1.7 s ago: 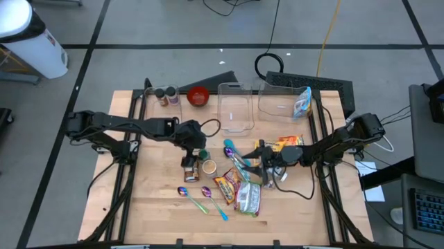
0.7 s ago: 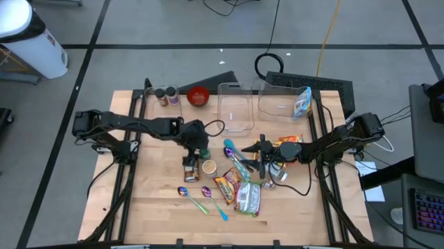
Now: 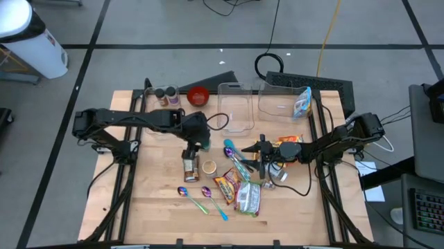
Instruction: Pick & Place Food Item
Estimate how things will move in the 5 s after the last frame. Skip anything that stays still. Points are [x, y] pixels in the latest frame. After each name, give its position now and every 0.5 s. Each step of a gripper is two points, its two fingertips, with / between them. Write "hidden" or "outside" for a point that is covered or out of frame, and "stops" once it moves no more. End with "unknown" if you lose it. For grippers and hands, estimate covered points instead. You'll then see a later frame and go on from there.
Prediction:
green-capped spice jar: [205, 144] [191, 125] [180, 117] [168, 111] [159, 106] stops
robot's left gripper: [205, 139]/[203, 147] [191, 119]/[190, 129] [157, 97]/[161, 106] [149, 94]/[156, 100] [151, 102]/[158, 105] [151, 102]/[159, 104] [152, 103]/[159, 105] [154, 104]/[161, 106] [152, 104]/[160, 105] [152, 103]/[160, 104] [149, 103]/[163, 105]

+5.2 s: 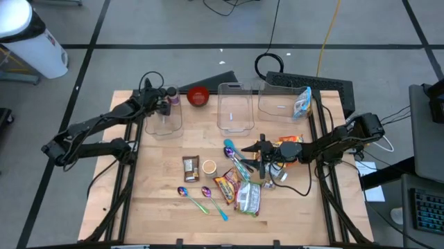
blue plastic spoon: [236, 152] [236, 152] [236, 152] [236, 152] [236, 152] [236, 152] [237, 151] [234, 141] [232, 130] [240, 105] [239, 82]
robot's left gripper: [150, 102]/[165, 104] [158, 96]/[171, 101] [183, 111]/[188, 122] [207, 134]/[205, 147] [208, 150]/[204, 164] [209, 142]/[207, 156] [208, 135]/[208, 149] [208, 132]/[208, 144] [208, 131]/[208, 143] [207, 127]/[208, 139] [206, 123]/[209, 135]
robot's right gripper: [240, 160]/[241, 151] [240, 160]/[241, 150] [240, 153]/[241, 144] [235, 155]/[236, 146] [233, 153]/[238, 145] [239, 155]/[243, 148] [240, 155]/[243, 151] [239, 150]/[239, 150] [237, 133]/[237, 133] [248, 109]/[248, 109] [245, 88]/[246, 87]

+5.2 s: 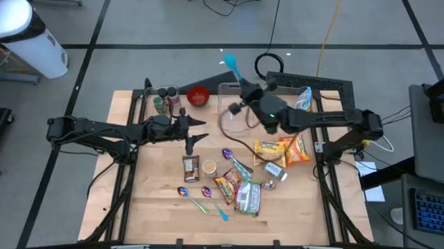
blue plastic spoon: [236, 72] [232, 69] [228, 73] [226, 89] [230, 105] [231, 108] stops
robot's left gripper: [206, 123]/[209, 134] [206, 124]/[208, 135] [193, 124]/[195, 134] [187, 124]/[189, 134] stops
robot's right gripper: [241, 78]/[242, 78] [233, 65]/[234, 65] [234, 82]/[235, 82] [232, 96]/[232, 96] [233, 110]/[233, 110] stops

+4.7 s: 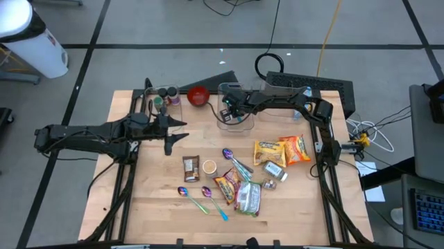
robot's left gripper: [187, 124]/[189, 134] [187, 124]/[189, 134] [187, 124]/[189, 133] [188, 125]/[190, 135] [188, 125]/[190, 134] [187, 119]/[190, 129] [187, 117]/[190, 127] [188, 118]/[189, 128] [188, 121]/[189, 131] [190, 138]/[189, 147] [190, 143]/[190, 152]
robot's right gripper: [234, 111]/[234, 111] [232, 111]/[235, 110] [223, 96]/[226, 94] [213, 107]/[215, 103] [210, 120]/[211, 115] [220, 129]/[222, 120] [246, 129]/[254, 120] [242, 153]/[247, 144] [235, 162]/[237, 153] [244, 178]/[244, 170] [247, 181]/[248, 174]

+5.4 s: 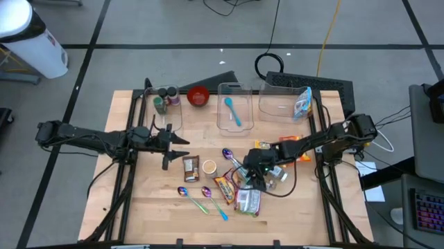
green and white snack bag: [248, 198] [250, 197] [249, 195] [238, 174] [235, 151] [236, 133] [232, 134] [230, 138] [232, 140] [234, 146] [234, 151]
robot's left gripper: [190, 144]/[190, 153] [190, 143]/[190, 153] [190, 147]/[189, 157] [194, 147]/[193, 158] [209, 150]/[208, 161] [210, 141]/[211, 152] [214, 130]/[215, 141] [228, 132]/[229, 143] [234, 127]/[235, 138] [231, 126]/[233, 138] [233, 140]/[231, 151]
robot's right gripper: [246, 184]/[246, 178] [245, 184]/[245, 180] [244, 181]/[244, 181] [242, 166]/[242, 166] [242, 143]/[242, 143] [246, 122]/[246, 122] [239, 129]/[239, 129] [236, 133]/[236, 133] [236, 138]/[236, 138] [236, 141]/[236, 141] [237, 147]/[237, 147]

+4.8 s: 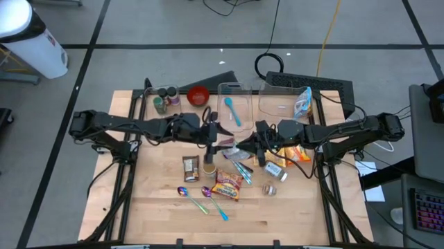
green and white snack bag: [234, 150] [234, 151] [234, 149] [234, 146] [234, 144] [235, 142] [236, 142] [235, 144] [236, 144] [236, 143] [235, 140]
robot's left gripper: [234, 135]/[233, 147] [233, 141]/[231, 150] [233, 144]/[233, 144] [233, 142]/[233, 142] [233, 140]/[233, 140] [234, 135]/[234, 135] [235, 134]/[235, 134] [234, 135]/[234, 135] [234, 135]/[234, 135] [235, 132]/[235, 134] [230, 114]/[231, 124]
robot's right gripper: [236, 146]/[236, 146] [237, 147]/[237, 147] [237, 148]/[237, 147] [240, 148]/[239, 139] [242, 149]/[242, 139] [242, 147]/[243, 137] [240, 148]/[241, 139] [240, 144]/[240, 142] [240, 143]/[240, 143] [240, 141]/[240, 141] [241, 133]/[241, 133]

